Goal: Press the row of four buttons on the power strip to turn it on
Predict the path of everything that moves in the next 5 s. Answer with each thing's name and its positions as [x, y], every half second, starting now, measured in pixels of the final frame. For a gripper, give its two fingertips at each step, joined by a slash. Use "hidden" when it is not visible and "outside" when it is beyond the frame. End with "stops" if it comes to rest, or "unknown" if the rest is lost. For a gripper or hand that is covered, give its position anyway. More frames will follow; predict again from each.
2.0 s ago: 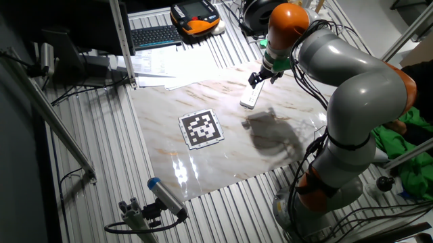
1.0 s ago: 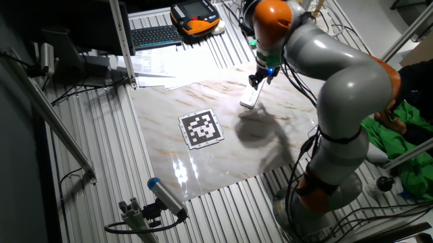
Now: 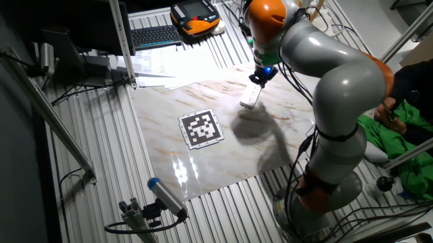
gripper: [262, 86]/[262, 86] [262, 87]/[262, 87] [260, 87]/[263, 87] [248, 85]/[257, 87] [244, 82]/[260, 89] [244, 81]/[260, 90] [239, 81]/[255, 90] [232, 83]/[248, 91] [231, 83]/[246, 91] [233, 81]/[249, 88] [234, 80]/[250, 87]

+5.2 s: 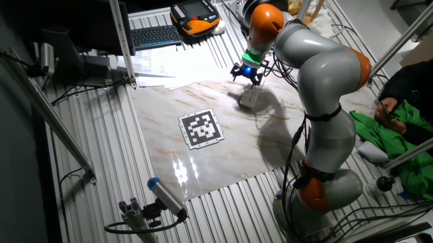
gripper: [234, 80]/[250, 87] [235, 80]/[250, 88] [234, 80]/[250, 87] [234, 80]/[250, 87] [238, 73]/[254, 79] [241, 65]/[256, 71] [239, 66]/[253, 73] [237, 70]/[252, 77] stops

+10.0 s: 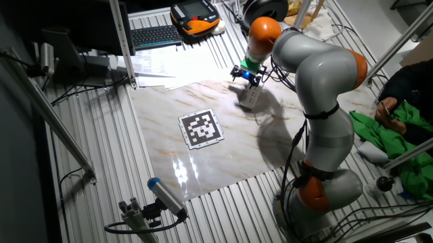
gripper: [234, 80]/[249, 87] [233, 83]/[247, 90] [232, 84]/[247, 92] [232, 84]/[247, 92] [232, 84]/[246, 92] [230, 87]/[245, 95] [230, 88]/[245, 96] [229, 89]/[244, 97] [230, 91]/[245, 98] [230, 87]/[246, 94] [232, 85]/[248, 91]

